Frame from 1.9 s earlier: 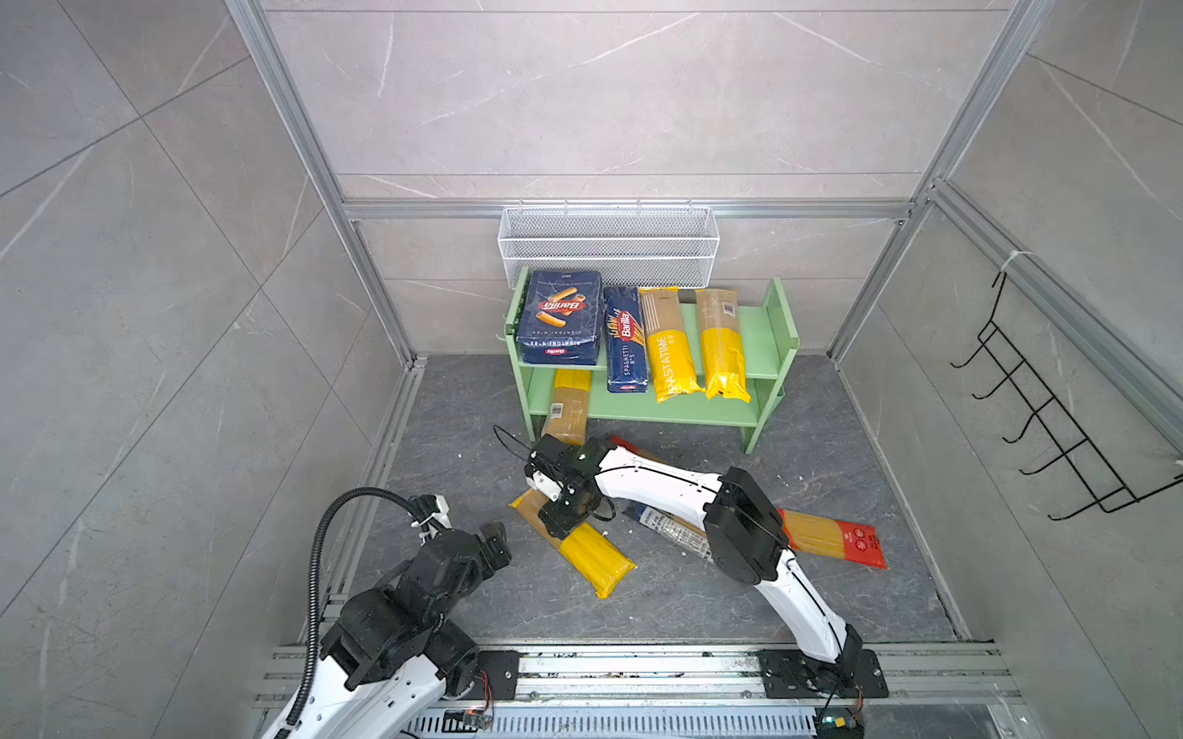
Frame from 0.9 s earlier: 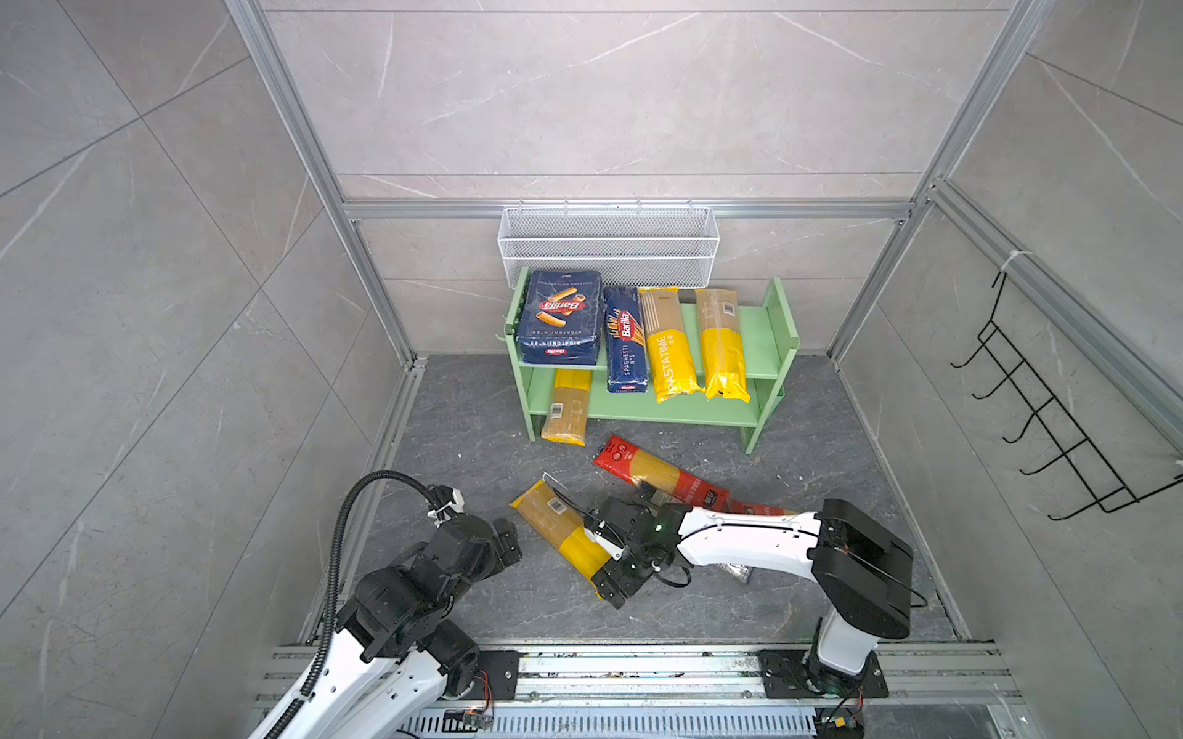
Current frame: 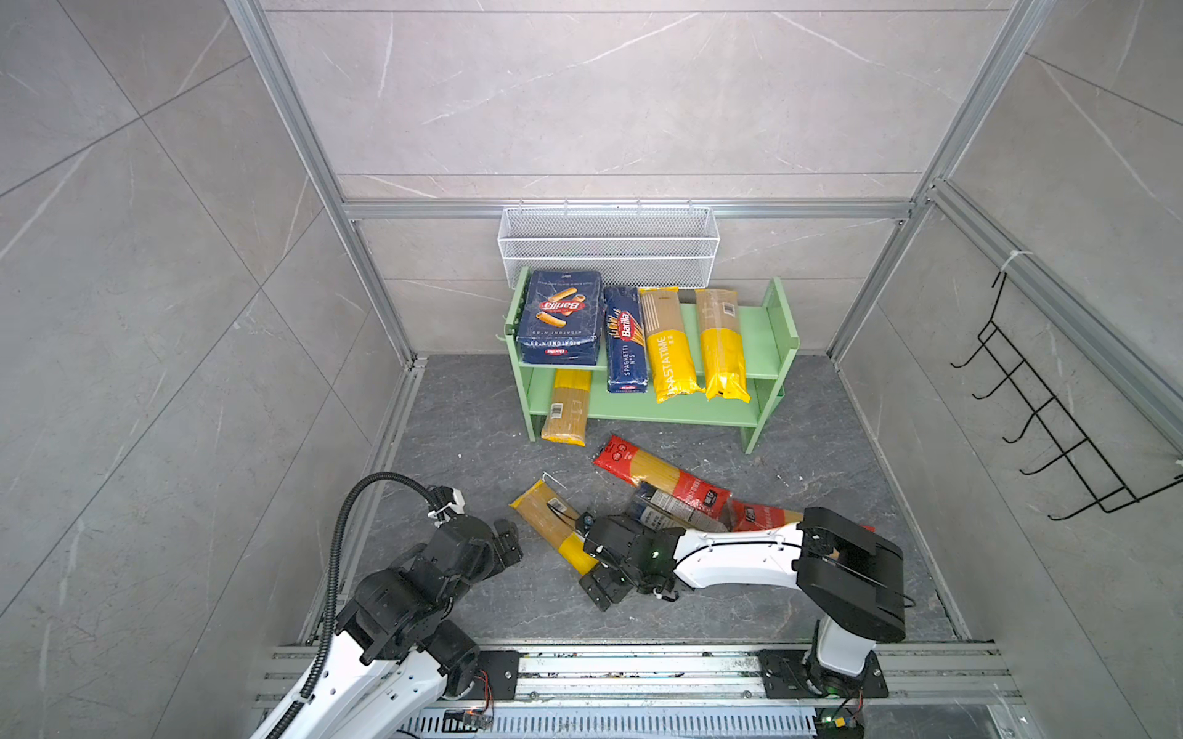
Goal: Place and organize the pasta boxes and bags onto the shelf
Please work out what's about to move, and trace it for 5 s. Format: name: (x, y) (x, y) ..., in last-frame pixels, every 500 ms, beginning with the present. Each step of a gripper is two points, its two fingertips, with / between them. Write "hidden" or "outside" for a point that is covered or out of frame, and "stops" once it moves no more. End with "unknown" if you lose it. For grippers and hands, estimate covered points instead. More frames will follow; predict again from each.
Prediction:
yellow spaghetti bag: (571, 538) (567, 536) (573, 537) (597, 557) (617, 551) (636, 545) (647, 512) (651, 476) (640, 447) (627, 419) (617, 399)
robot's left gripper: (466, 551)/(515, 528) (462, 553)/(511, 530) (460, 553)/(510, 531) (460, 550)/(511, 527) (462, 537)/(514, 517) (463, 531)/(515, 512) (467, 523)/(520, 504) (473, 511)/(526, 494) (477, 495)/(531, 481) stops
robot's right gripper: (587, 589)/(618, 555) (583, 569)/(599, 554) (586, 571)/(599, 560) (617, 592)/(631, 581) (643, 591)/(657, 580) (651, 576)/(665, 565) (655, 541)/(672, 532) (659, 506)/(676, 499) (641, 467)/(658, 463) (621, 444)/(638, 441) (614, 433)/(631, 431)

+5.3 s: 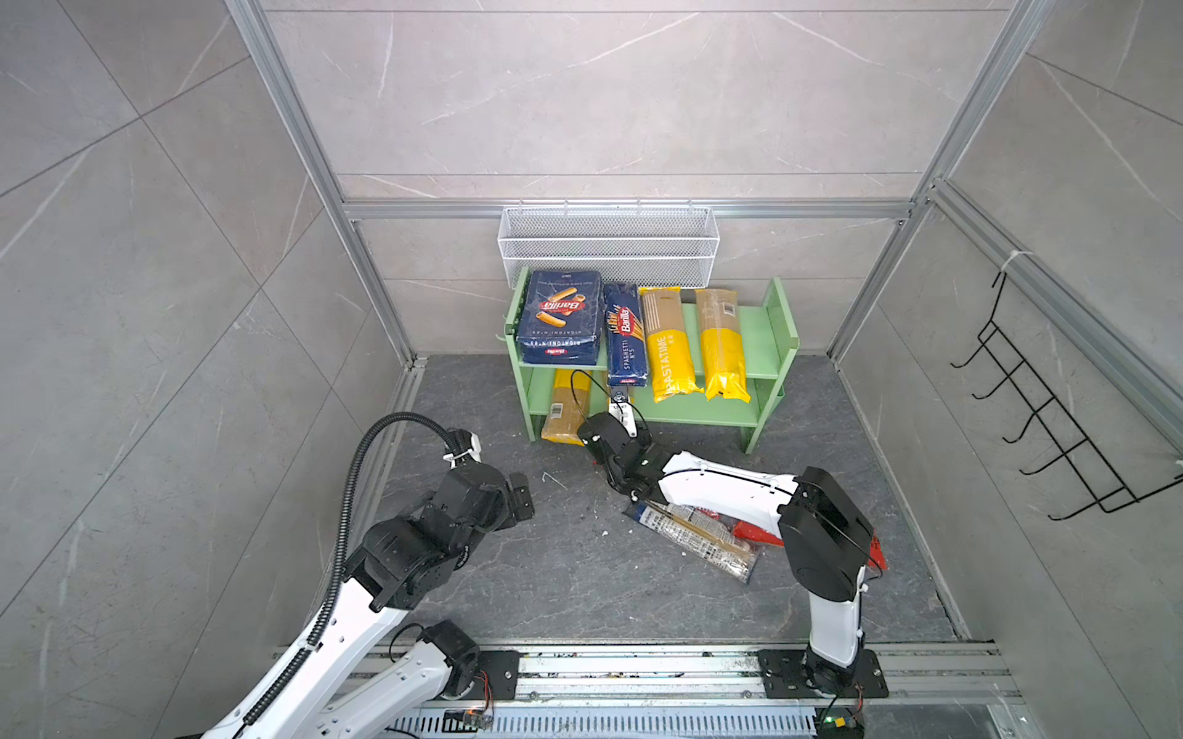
yellow spaghetti bag: (614, 394) (604, 388) (606, 388) (609, 388) (608, 389) (606, 391) (606, 395) (608, 445) (608, 458) stops
robot's left gripper: (469, 495)/(525, 481) (467, 497)/(523, 483) (463, 499)/(519, 485) (458, 501)/(515, 487) (452, 507)/(509, 492) (451, 511)/(508, 497) stops
robot's right gripper: (612, 424)/(629, 423) (604, 416)/(620, 416) (594, 415)/(624, 416) (599, 419)/(632, 421) (586, 412)/(621, 412) (584, 420)/(619, 417) (586, 425)/(620, 421) (588, 445)/(628, 437) (590, 453)/(631, 445) (591, 473)/(634, 464) (589, 502)/(633, 492)

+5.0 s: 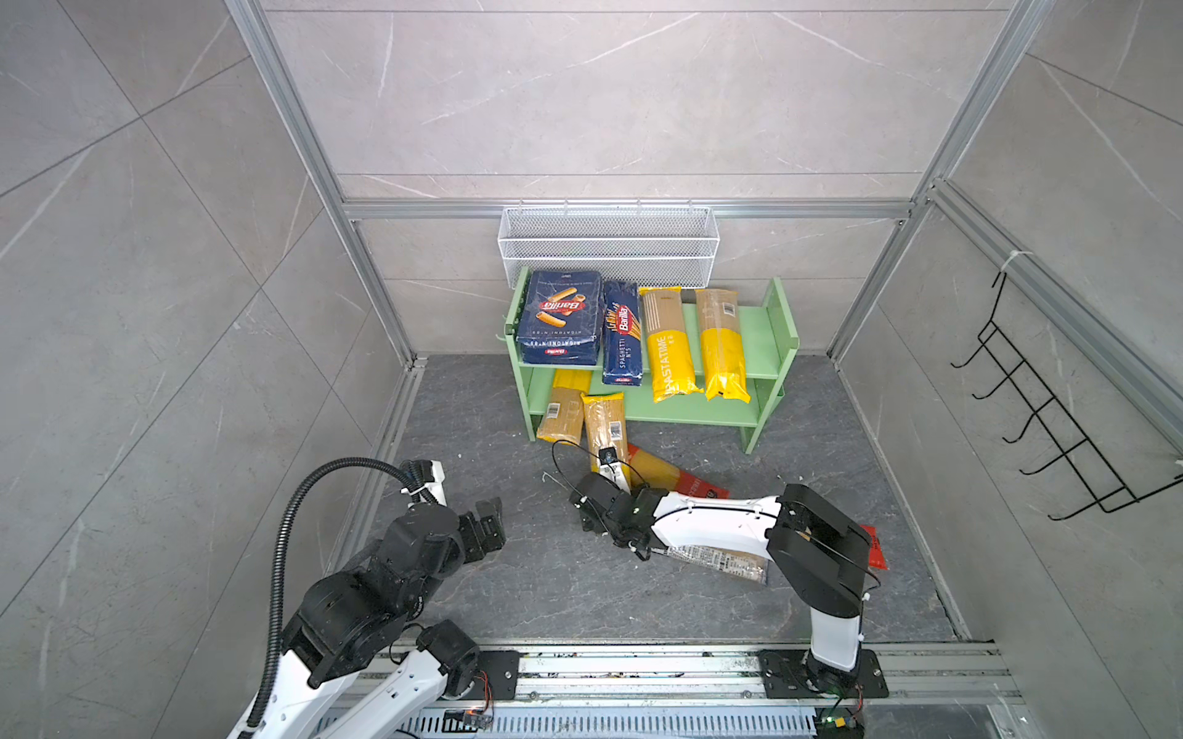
yellow spaghetti bag: (608, 462) (610, 462) (610, 462) (610, 462) (610, 462) (604, 453) (606, 440) (610, 410) (607, 383) stops
robot's left gripper: (444, 517)/(500, 502) (442, 520)/(498, 505) (438, 524)/(494, 509) (438, 524)/(494, 510) (436, 522)/(493, 508) (435, 518)/(492, 504) (433, 508)/(491, 495) (432, 497)/(492, 485) stops
robot's right gripper: (589, 502)/(633, 492) (594, 510)/(637, 502) (605, 509)/(624, 505) (604, 509)/(623, 505) (607, 512)/(626, 508) (600, 502)/(619, 497) (602, 488)/(622, 484) (603, 459)/(623, 456) (595, 428)/(615, 426) stops

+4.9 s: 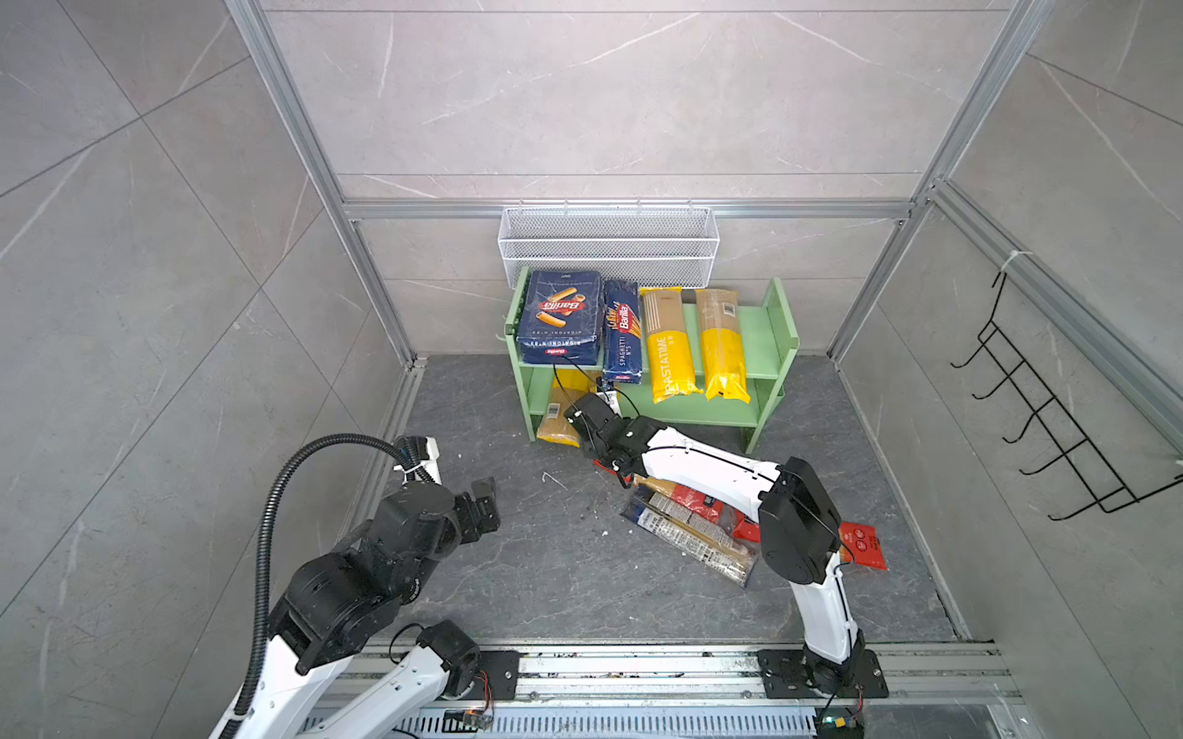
robot's left gripper: (434, 494)/(494, 482) (430, 495)/(491, 483) (430, 496)/(490, 483) (426, 497)/(487, 485) (426, 498)/(487, 485) (426, 498)/(487, 485) (427, 498)/(488, 486) (444, 499)/(503, 489) (479, 510)/(532, 501) (513, 537)/(561, 529) (542, 542)/(591, 543)
robot's right gripper: (597, 428)/(617, 425) (593, 425)/(620, 423) (598, 421)/(629, 420) (591, 424)/(626, 424) (584, 431)/(623, 428) (582, 435)/(629, 429) (593, 445)/(639, 438) (619, 480)/(668, 469) (679, 537)/(729, 530) (692, 550)/(741, 548) (677, 548)/(724, 543)

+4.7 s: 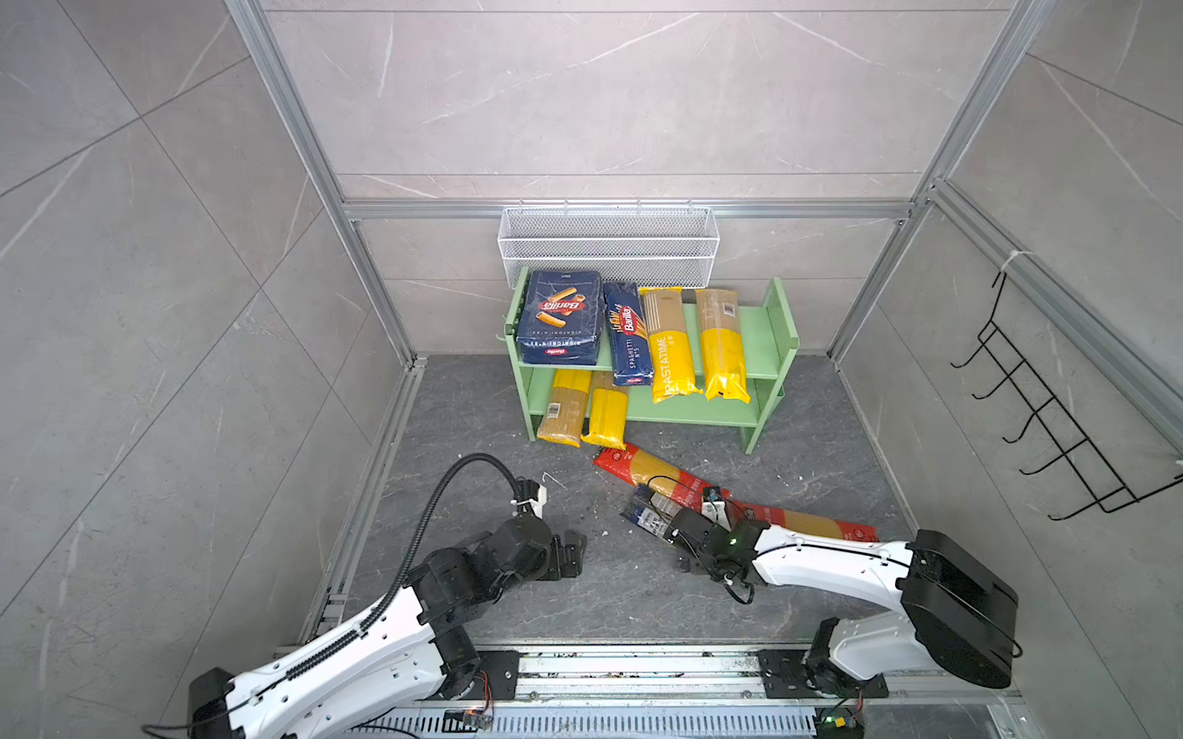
clear and navy spaghetti bag: (686, 534) (671, 534) (627, 529) (621, 532) (620, 532) (619, 535) (627, 549) (664, 564) (684, 564) (692, 547) (711, 518)
robot's left gripper: (536, 542)/(585, 541) (529, 539)/(578, 537) (495, 545)/(545, 539) (496, 544)/(547, 538) (500, 543)/(552, 538) (503, 538)/(554, 532) (503, 534)/(555, 528) (497, 528)/(548, 522) stops
robot's right gripper: (687, 549)/(735, 546) (659, 548)/(705, 540) (602, 552)/(646, 543) (631, 583)/(674, 569) (617, 581)/(659, 560) (624, 563)/(642, 559) (627, 591)/(643, 587) (677, 600)/(694, 595) (692, 599)/(710, 594) (699, 588)/(717, 582) (722, 553)/(743, 550)

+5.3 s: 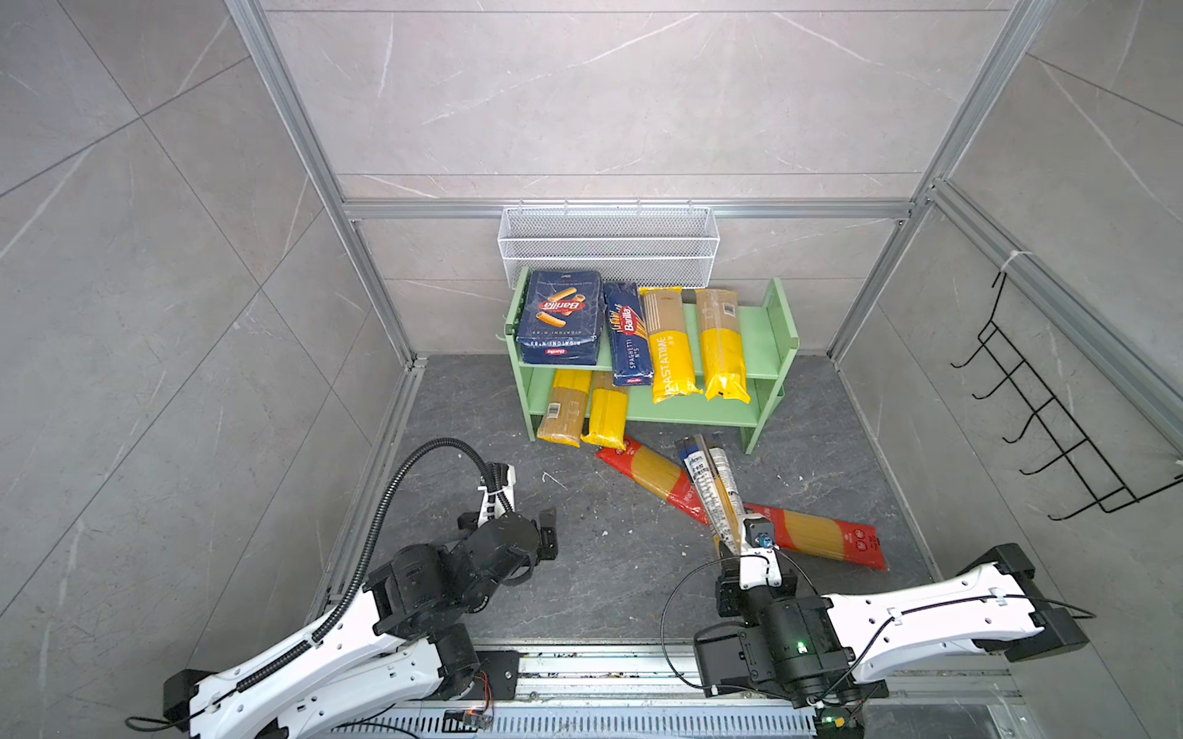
clear and navy spaghetti bag: (723, 503) (695, 495) (675, 471) (664, 442) (653, 417) (646, 404) stops
robot's left gripper: (499, 514)/(555, 513) (499, 512)/(555, 512) (492, 506)/(550, 507) (490, 494)/(549, 496) (486, 490)/(545, 492) (484, 489)/(544, 491) (480, 491)/(540, 492) (480, 491)/(540, 492) (478, 492)/(538, 493) (468, 496)/(527, 496) (473, 507)/(530, 509)
robot's right gripper: (723, 544)/(744, 542) (693, 526)/(713, 523) (674, 493)/(692, 490) (665, 462)/(682, 460) (648, 437)/(664, 437) (641, 424)/(658, 424) (634, 420)/(662, 421) (637, 419)/(677, 422) (639, 422)/(686, 427) (645, 454)/(695, 456) (684, 511)/(735, 516)

